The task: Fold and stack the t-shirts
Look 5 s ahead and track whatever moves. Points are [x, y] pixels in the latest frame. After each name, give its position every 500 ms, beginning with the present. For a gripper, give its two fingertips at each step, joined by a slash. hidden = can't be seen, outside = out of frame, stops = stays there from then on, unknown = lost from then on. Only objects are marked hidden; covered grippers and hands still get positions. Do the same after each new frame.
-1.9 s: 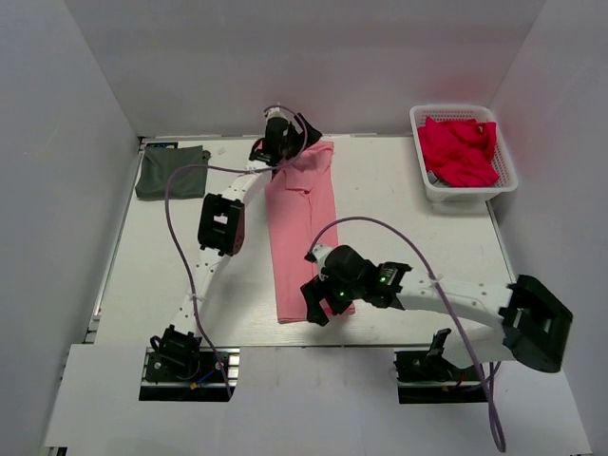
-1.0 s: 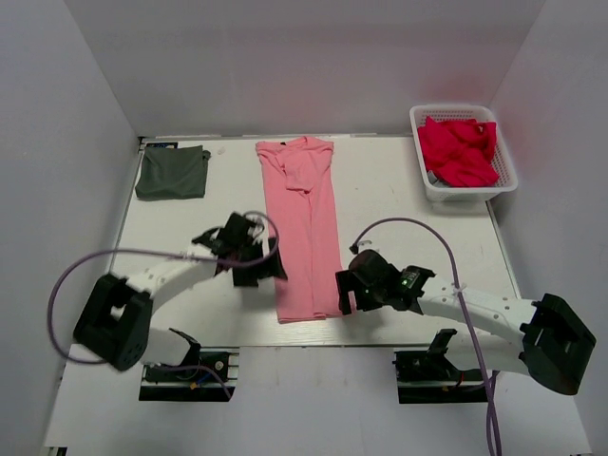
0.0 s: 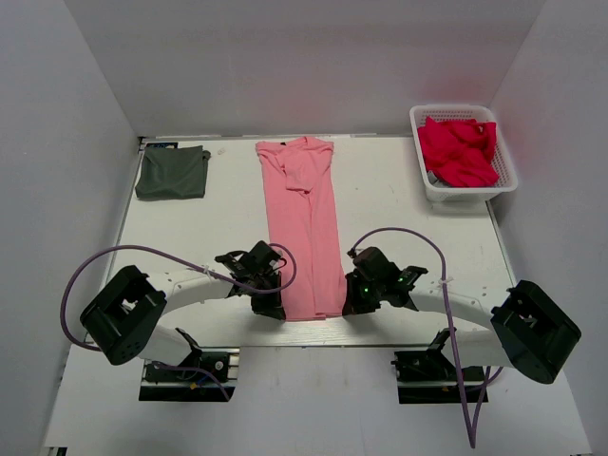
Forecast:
pink t-shirt: [304, 229] [301, 211] [300, 199] [300, 196] [299, 194] [299, 194] [299, 194] [299, 194] [304, 225] [309, 253] [310, 252]
robot's left gripper: [284, 317]/[284, 317] [289, 277]/[289, 277] [280, 224]/[280, 224] [278, 209]/[278, 209] [269, 197]/[279, 192] [244, 191]/[267, 175] [260, 255]/[281, 246] [275, 245]/[275, 245] [273, 271]/[273, 271] [276, 294]/[276, 294] [276, 265]/[276, 265]
robot's right gripper: [343, 312]/[343, 312] [335, 276]/[335, 276] [330, 215]/[330, 215] [329, 203]/[329, 203] [318, 191]/[328, 192] [324, 177]/[349, 182] [329, 245]/[352, 248] [331, 240]/[335, 241] [339, 263]/[339, 263] [356, 286]/[356, 286] [353, 248]/[353, 248]

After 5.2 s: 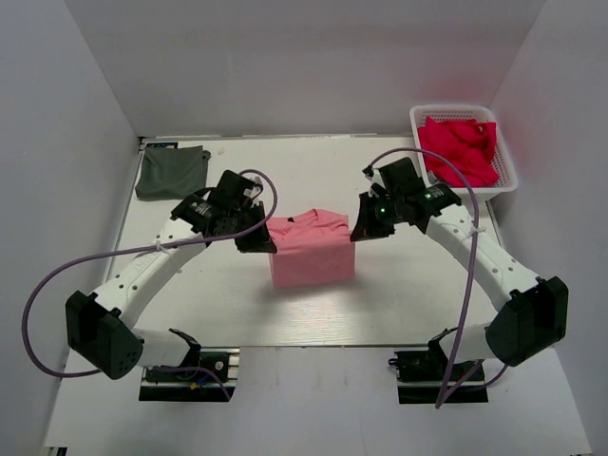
pink t-shirt: [311, 250] [308, 245] [305, 240] [303, 236] [303, 236] [303, 235] [303, 234] [304, 233] [305, 232] [289, 221] [248, 196]
robot's left gripper: [275, 249]/[275, 249] [270, 227]/[270, 227] [268, 217]/[268, 217] [248, 207]/[273, 192] [254, 229]/[278, 216] [258, 222]/[271, 215] [263, 217]/[263, 217] [251, 216]/[276, 204] [263, 236]/[283, 227] [271, 213]/[271, 213] [231, 175]/[231, 175]
robot's right gripper: [352, 238]/[352, 238] [345, 218]/[345, 218] [335, 206]/[335, 206] [318, 187]/[340, 192] [319, 210]/[341, 213] [328, 207]/[341, 208] [335, 209]/[335, 209] [330, 200]/[342, 202] [332, 200]/[356, 204] [345, 195]/[370, 201] [354, 200]/[379, 206]

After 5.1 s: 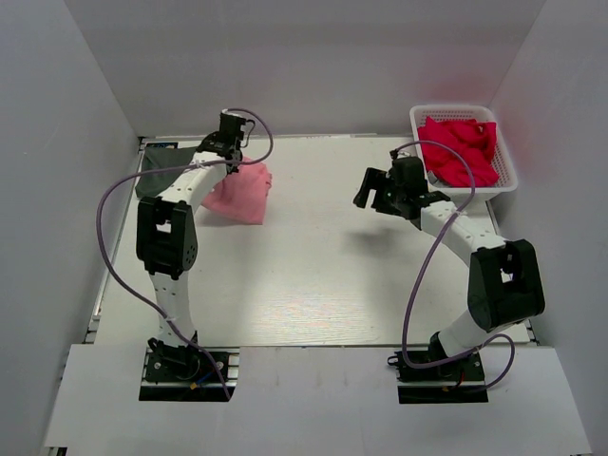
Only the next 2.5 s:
pink t-shirt: [237, 190] [199, 162] [186, 162] [177, 168] stops
robot's left gripper: [218, 167]/[218, 167] [188, 132]/[188, 132] [164, 136]/[164, 136] [131, 149]/[159, 148] [174, 168]/[203, 158] [224, 245]/[246, 240]
robot's right gripper: [355, 200]/[381, 206] [357, 204]/[383, 210] [355, 205]/[380, 211] [352, 202]/[376, 208] [356, 218]/[381, 224] [361, 251]/[383, 256]

